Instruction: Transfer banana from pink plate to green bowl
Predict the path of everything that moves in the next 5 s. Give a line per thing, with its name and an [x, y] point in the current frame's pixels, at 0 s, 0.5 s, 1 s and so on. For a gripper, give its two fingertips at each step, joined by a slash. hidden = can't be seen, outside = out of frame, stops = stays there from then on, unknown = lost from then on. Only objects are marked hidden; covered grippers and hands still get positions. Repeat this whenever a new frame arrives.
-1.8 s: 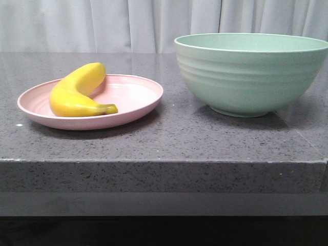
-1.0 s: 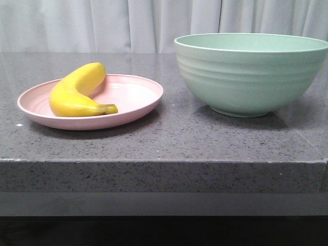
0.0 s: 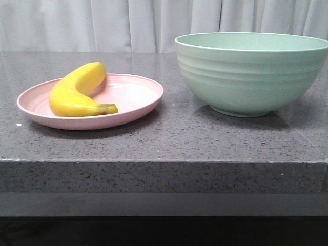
yellow banana: [78, 91] [78, 91] [78, 91] [78, 91] [78, 91] [78, 92] [78, 93] [80, 95] [105, 11] [154, 4] [173, 1]
left gripper: outside outside outside outside [20, 45]/[63, 50] [51, 86]/[100, 89] [52, 95]/[98, 100] [57, 94]/[95, 102] [78, 10]/[124, 17] outside outside

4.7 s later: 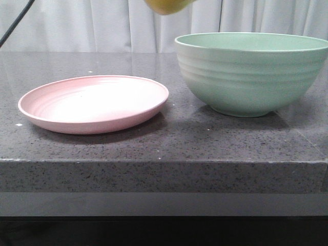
yellow banana: [173, 1] [174, 1] [174, 0] hidden [239, 10] [238, 49] [232, 57] stops

